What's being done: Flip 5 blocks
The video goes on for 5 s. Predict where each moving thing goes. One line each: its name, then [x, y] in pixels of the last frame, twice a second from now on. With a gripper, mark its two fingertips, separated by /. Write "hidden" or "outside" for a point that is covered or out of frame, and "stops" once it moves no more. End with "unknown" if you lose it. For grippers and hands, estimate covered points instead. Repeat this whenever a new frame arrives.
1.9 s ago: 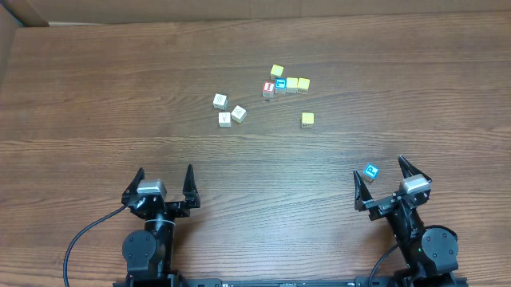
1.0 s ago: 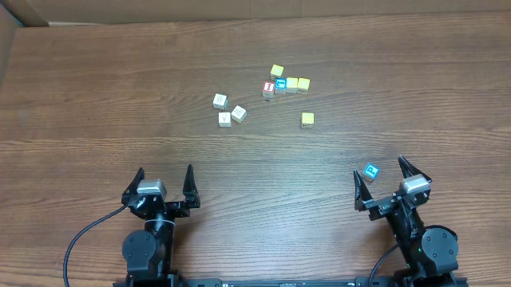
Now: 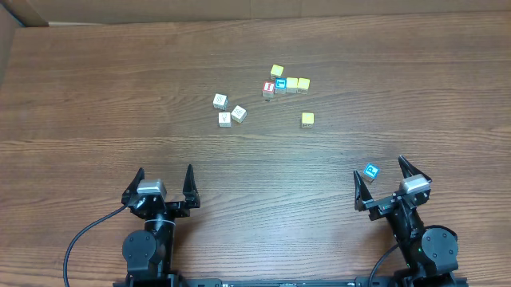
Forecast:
robot's left gripper: [144, 170]/[186, 167] [144, 170]/[186, 167] [144, 170]/[186, 167] [144, 170]/[186, 167] [144, 170]/[186, 167] [144, 170]/[186, 167] [144, 170]/[186, 167] [144, 170]/[186, 167] [144, 170]/[185, 167] [141, 169]/[185, 167] [124, 143]/[174, 141]

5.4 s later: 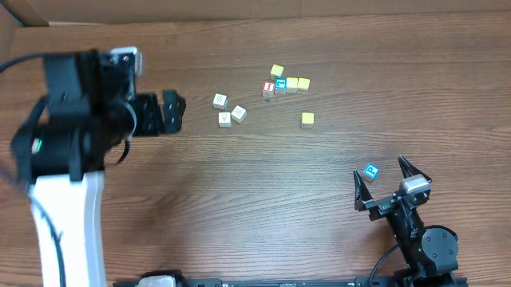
robot's left gripper: [133, 106]/[180, 102] [175, 108]/[175, 108] [202, 105]/[224, 100] [216, 117]/[231, 115] [214, 116]/[229, 115] [214, 114]/[229, 114] [216, 116]/[231, 115] [218, 118]/[230, 118] [218, 118]/[230, 118] [221, 121]/[230, 120] [222, 119]/[236, 118]

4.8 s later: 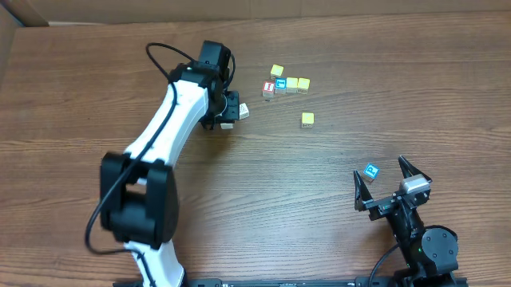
white block with letter Y: [227, 122] [228, 122] [224, 121] [224, 121] [224, 123] [228, 129] [256, 155] [258, 160] [259, 165] stops
robot's left gripper: [221, 117]/[230, 117] [221, 120]/[239, 119] [212, 119]/[227, 118] [217, 119]/[227, 118] [220, 120]/[227, 120] [223, 127]/[230, 127] [252, 150]/[259, 150] [256, 160]/[263, 160] [254, 162]/[263, 163] [249, 159]/[265, 160] [231, 109]/[246, 107]

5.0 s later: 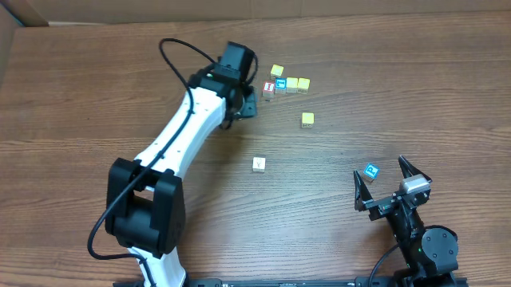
robot's left gripper: [231, 109]/[246, 107] [223, 96]/[237, 94] [224, 89]/[240, 87] [227, 96]/[247, 92] [232, 106]/[250, 102] [235, 113]/[247, 111] [234, 112]/[248, 110] [235, 109]/[247, 108] [235, 112]/[245, 112] [235, 108]/[247, 108] [237, 105]/[245, 105]

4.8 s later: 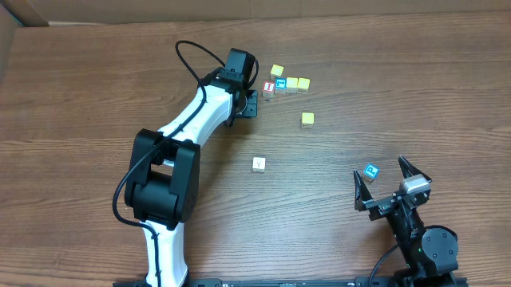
robot's left gripper: [236, 107]/[246, 107] [235, 106]/[247, 106] [238, 109]/[246, 109] [235, 115]/[244, 116] [228, 109]/[241, 109] [231, 104]/[246, 104] [237, 93]/[252, 93] [237, 95]/[253, 94] [238, 96]/[253, 96] [238, 104]/[250, 105] [234, 107]/[246, 106]

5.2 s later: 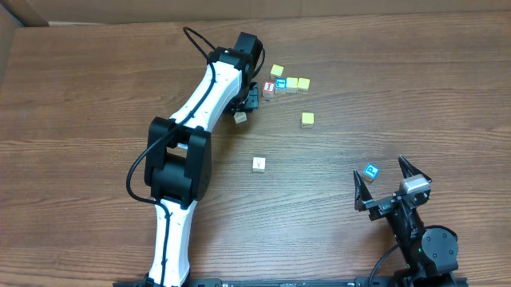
white picture block: [240, 116] [236, 118] [236, 118] [235, 117] [234, 118] [237, 123] [239, 141] [241, 154] [241, 157] stops
robot's left gripper: [231, 109]/[241, 109] [230, 114]/[239, 113] [231, 116]/[241, 116] [229, 116]/[239, 115] [231, 117]/[236, 116] [238, 118]/[243, 118] [237, 138]/[242, 138] [237, 156]/[243, 156] [237, 153]/[243, 153] [236, 156]/[245, 156] [227, 142]/[246, 141]

